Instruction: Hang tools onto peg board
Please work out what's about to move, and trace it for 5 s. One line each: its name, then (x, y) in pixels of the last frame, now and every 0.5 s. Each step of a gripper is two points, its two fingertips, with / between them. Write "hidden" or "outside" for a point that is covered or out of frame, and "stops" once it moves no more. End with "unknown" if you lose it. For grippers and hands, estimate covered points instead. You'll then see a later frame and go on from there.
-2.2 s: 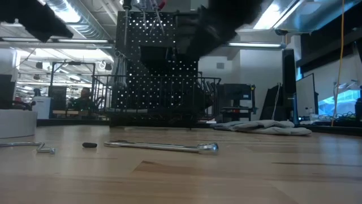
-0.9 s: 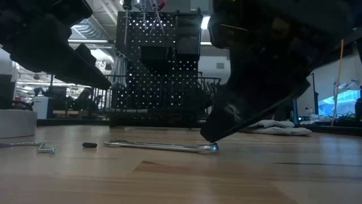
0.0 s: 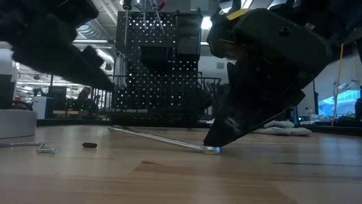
silver combination wrench: (165, 139) (165, 139) (163, 142) (136, 128) (109, 61) (82, 24) (90, 40) (97, 43) (113, 20) (113, 33) (114, 53)
robot's left gripper: (109, 88)/(99, 83) (151, 125)/(135, 126) (144, 156)/(139, 158) (128, 130)/(125, 132) (109, 34)/(108, 35) (99, 34)/(100, 34) (93, 42)/(95, 43) (98, 48)/(99, 48) (119, 15)/(119, 13) (114, 35)/(115, 35) (114, 56)/(114, 56)
robot's right gripper: (215, 149)/(219, 147) (216, 150)/(220, 149) (216, 150)/(220, 149) (225, 86)/(227, 92) (243, 39)/(246, 45) (241, 39)/(244, 45) (239, 40)/(242, 46) (233, 46)/(236, 52) stops

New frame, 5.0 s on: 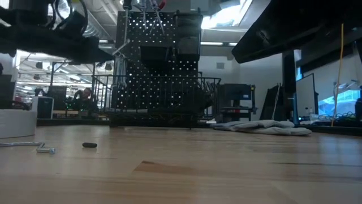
silver combination wrench: (114, 53) (109, 53) (104, 54) (102, 59) (105, 62) (111, 65) stops
robot's left gripper: (114, 56)/(114, 56) (107, 58)/(108, 58) (102, 57)/(103, 57) (100, 62)/(101, 62) (102, 65)/(103, 65) (104, 55)/(109, 55) (106, 44)/(112, 42) (105, 58)/(111, 57) (106, 46)/(112, 46) (109, 46)/(115, 45) (110, 50)/(116, 50)
robot's right gripper: (233, 46)/(236, 52) (233, 46)/(236, 52) (233, 47)/(237, 52) (233, 47)/(237, 53) (233, 47)/(237, 53) (233, 47)/(237, 53) (233, 47)/(237, 53) (235, 48)/(238, 55) (237, 50)/(241, 57) (245, 60)/(247, 65) (246, 64)/(249, 66)

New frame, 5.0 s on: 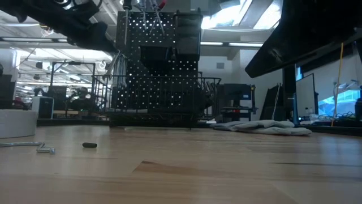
silver combination wrench: (112, 65) (113, 63) (103, 84) (53, 129) (41, 138) (41, 138) (41, 138) (39, 138) (38, 139) (38, 139) (44, 138)
metal pegboard hook: (26, 147) (26, 147) (26, 147) (24, 148) (21, 150) stops
robot's left gripper: (110, 50)/(116, 50) (111, 45)/(117, 45) (111, 42)/(117, 43) (118, 39)/(122, 39) (109, 32)/(107, 28) (100, 37)/(93, 35) (77, 105)/(55, 109) (66, 127)/(45, 128) (48, 146)/(24, 148) (47, 147)/(34, 148) (56, 140)/(52, 140)
robot's right gripper: (246, 64)/(249, 66) (246, 64)/(249, 66) (246, 64)/(249, 66) (248, 65)/(250, 68) (219, 28)/(222, 32) (175, 19)/(177, 25) (199, 15)/(198, 27) (206, 3)/(207, 19) (209, 8)/(209, 23) (208, 10)/(209, 24) (209, 13)/(210, 26)

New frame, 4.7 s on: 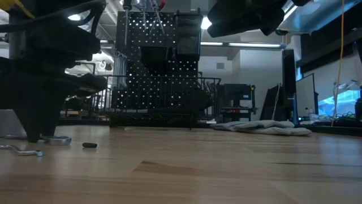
silver combination wrench: (38, 139) (62, 122) (100, 117) (115, 128) (117, 130) (117, 130) (116, 130) (116, 131) (111, 133) (106, 135) (106, 135)
robot's left gripper: (46, 147)/(43, 147) (71, 124)/(68, 125) (99, 69)/(98, 70) (101, 21)/(101, 21) (118, 83)/(115, 81) (129, 119)/(129, 122) (121, 139)/(120, 141) (118, 141)/(118, 141) (116, 139)/(116, 139) (119, 131)/(119, 131) (121, 129)/(121, 130)
robot's right gripper: (208, 10)/(209, 24) (211, 14)/(211, 27) (215, 21)/(215, 32) (215, 21)/(214, 32) (214, 20)/(214, 32) (214, 20)/(214, 31) (214, 20)/(214, 31) (214, 20)/(214, 31) (214, 20)/(214, 31) (203, 27)/(205, 36) (152, 89)/(159, 90)

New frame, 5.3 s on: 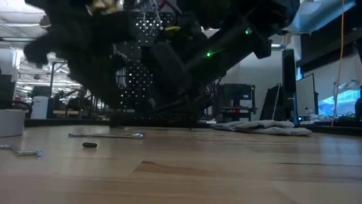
silver combination wrench: (106, 135) (106, 133) (105, 130) (104, 109) (104, 88) (103, 67) (110, 25) (110, 29) (111, 6) (114, 4) (116, 2)
robot's left gripper: (118, 110)/(118, 110) (97, 83)/(96, 83) (104, 97)/(100, 98) (98, 137)/(89, 141) (94, 140)/(92, 141) (99, 82)/(98, 83) (106, 24)/(107, 25) (110, 40)/(111, 40) (113, 12)/(113, 12) (114, 11)/(114, 10) (114, 9)/(115, 8)
robot's right gripper: (138, 104)/(145, 106) (139, 128)/(146, 127) (145, 137)/(152, 134) (146, 138)/(152, 135) (145, 133)/(151, 131) (191, 55)/(194, 60) (206, 34)/(209, 36) (187, 26)/(194, 30) outside outside outside

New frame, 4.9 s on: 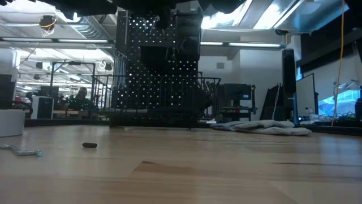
silver combination wrench: (114, 2) (123, 2) (123, 11) (121, 20) (117, 22) (120, 16) (124, 7) (128, 3) (122, 1) (128, 28) (136, 50)
robot's left gripper: (114, 9)/(115, 8) outside outside outside outside outside outside outside outside outside (73, 25)/(69, 17)
robot's right gripper: outside outside (115, 0)/(115, 1) (111, 10)/(112, 10) (112, 10)/(114, 12) outside outside outside outside (133, 30)/(134, 31) (135, 49)/(136, 50)

